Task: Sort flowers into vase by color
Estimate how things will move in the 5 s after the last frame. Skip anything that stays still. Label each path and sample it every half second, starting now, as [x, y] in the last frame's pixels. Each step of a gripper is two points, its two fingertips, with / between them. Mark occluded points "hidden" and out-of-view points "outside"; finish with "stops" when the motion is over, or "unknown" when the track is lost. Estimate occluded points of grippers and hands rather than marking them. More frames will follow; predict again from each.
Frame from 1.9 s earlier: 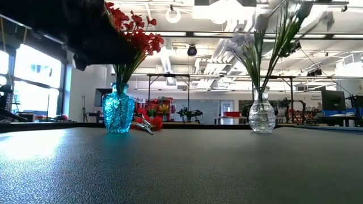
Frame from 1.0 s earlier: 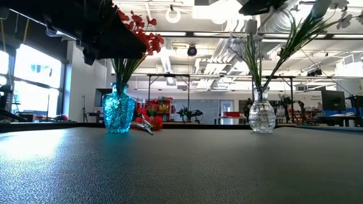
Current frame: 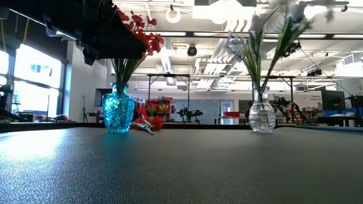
red flower bunch: [147, 125] [147, 125] [147, 125] [147, 125] [147, 125] [147, 125] [147, 125] [147, 125] [145, 126] [140, 128] [135, 130]
white flower bouquet: [273, 53] [264, 57] [262, 59] [264, 59] [264, 59] [264, 59] [264, 59] [264, 59] [265, 59] stops
left gripper: [142, 57]/[147, 47] [147, 47]/[152, 38] [168, 42]/[174, 35] [200, 40]/[209, 36] [187, 59]/[189, 7] [154, 104]/[163, 101] [152, 116]/[161, 114] [150, 129]/[160, 128] [120, 134]/[128, 133] [70, 135]/[75, 134] [20, 136]/[23, 134]
right gripper: outside [231, 4]/[244, 5] outside outside [281, 9]/[284, 8] [263, 57]/[265, 60] [259, 51]/[261, 54] [255, 45]/[257, 48] [253, 43]/[256, 46] stops

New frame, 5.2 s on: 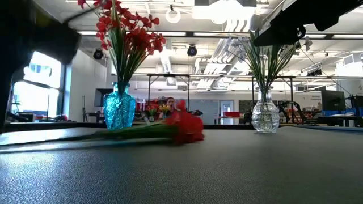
red flower bunch: [133, 130] [133, 130] [134, 130] [140, 71] [129, 26] [99, 23] [90, 24] [102, 28] [108, 31] [114, 36] [115, 42]
left gripper: [0, 136]/[2, 134] [73, 137]/[79, 137] [119, 139]/[128, 140] [124, 80]/[131, 79] [128, 35]/[133, 34] outside outside outside [104, 3]/[106, 5] [110, 22]/[111, 23] [114, 41]/[115, 42]
right gripper: [253, 42]/[255, 45] [253, 42]/[255, 45] [253, 41]/[255, 44] [254, 45]/[256, 48] [253, 45]/[255, 48] [250, 41]/[253, 43] [250, 39]/[252, 42] [248, 34]/[250, 38] [247, 32]/[249, 36] stops

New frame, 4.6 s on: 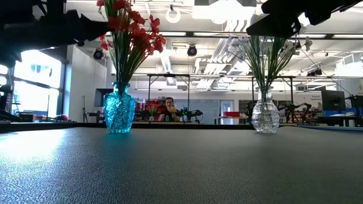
red flower bunch: [115, 37] [115, 43] [115, 49] [112, 50] [115, 51] [112, 51] [123, 56] [119, 53] stops
spreading red flower bouquet: [127, 50] [128, 50] [128, 51] [127, 51] [124, 50] [117, 50] [129, 56] [124, 52] stops
blue glass vase: [120, 109] [120, 109] [120, 109] [119, 109] [118, 109] [112, 108] [116, 109] stops
left gripper: [111, 26]/[113, 27] [114, 45]/[116, 46] [117, 62]/[118, 63] [115, 69]/[118, 70] [114, 78]/[117, 78] [109, 83]/[112, 83] [112, 83]/[115, 82] [113, 83]/[116, 83] [113, 83]/[116, 83] [99, 80]/[104, 78] [95, 82]/[99, 79]

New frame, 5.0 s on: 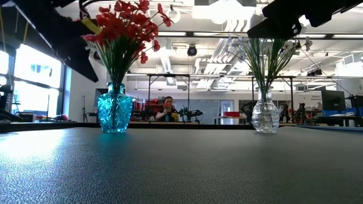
red flower bunch: [119, 53] [119, 53] [119, 53] [120, 53] [121, 53] [117, 55] [108, 65] [106, 68] stops
spreading red flower bouquet: [124, 53] [124, 53] [124, 53] [125, 53] [126, 52] [121, 55] [112, 65] stops
blue glass vase: [115, 109] [115, 109] [116, 109] [116, 109] [116, 109] [111, 106] [100, 108] stops
left gripper: [95, 82]/[99, 79] [100, 85]/[108, 84] [106, 89]/[117, 88] [113, 91]/[125, 90] [118, 90]/[127, 90] [113, 90]/[122, 90] [103, 93]/[113, 94] [99, 96]/[111, 97] [92, 94]/[107, 96] [91, 89]/[108, 86] [94, 83]/[110, 74]
right gripper: [247, 32]/[249, 36] [247, 33]/[249, 37] [247, 34]/[249, 38] [247, 34]/[250, 38] [247, 34]/[250, 38] [247, 34]/[250, 38] [247, 34]/[250, 38] [247, 35]/[250, 39] [247, 35]/[250, 39] [266, 55]/[269, 59] [290, 81]/[293, 84]

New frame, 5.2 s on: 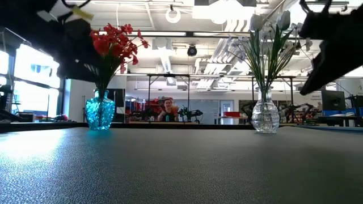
clear glass vase: [265, 112] [265, 112] [265, 112] [266, 109] [267, 106] [270, 105] [269, 110] [269, 113] stops
white flower bouquet: [268, 59] [268, 59] [268, 59] [266, 58] [264, 57] [266, 59] [266, 66] [266, 69] [268, 68] stops
left gripper: [95, 81]/[111, 69] [127, 78]/[132, 57] [153, 88]/[158, 74] [154, 89]/[159, 76] [155, 91]/[160, 77] [156, 92]/[161, 78] [156, 92]/[161, 79] [156, 92]/[161, 79] [156, 93]/[161, 79] [155, 94]/[160, 81] [153, 97]/[159, 83]
right gripper: [299, 92]/[303, 95] [282, 100]/[290, 96] [265, 91]/[282, 91] [262, 91]/[276, 91] [258, 92]/[271, 90] [258, 93]/[271, 91] [258, 99]/[271, 96] [260, 100]/[274, 97] [264, 97]/[280, 93] [274, 83]/[285, 84] [287, 62]/[288, 73]

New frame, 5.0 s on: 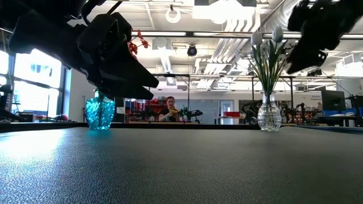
left gripper: [153, 97]/[159, 83] [153, 88]/[160, 76] [148, 60]/[153, 47] [115, 56]/[118, 41] [100, 61]/[107, 43] [84, 66]/[97, 45] [75, 70]/[90, 47] [74, 71]/[90, 51] stops
right gripper: [287, 62]/[288, 73] [307, 60]/[304, 25] [312, 65]/[314, 27] [310, 71]/[299, 40] [309, 70]/[302, 38] [309, 69]/[304, 36] [307, 70]/[300, 38] [303, 74]/[286, 48] [302, 78]/[280, 54] stops

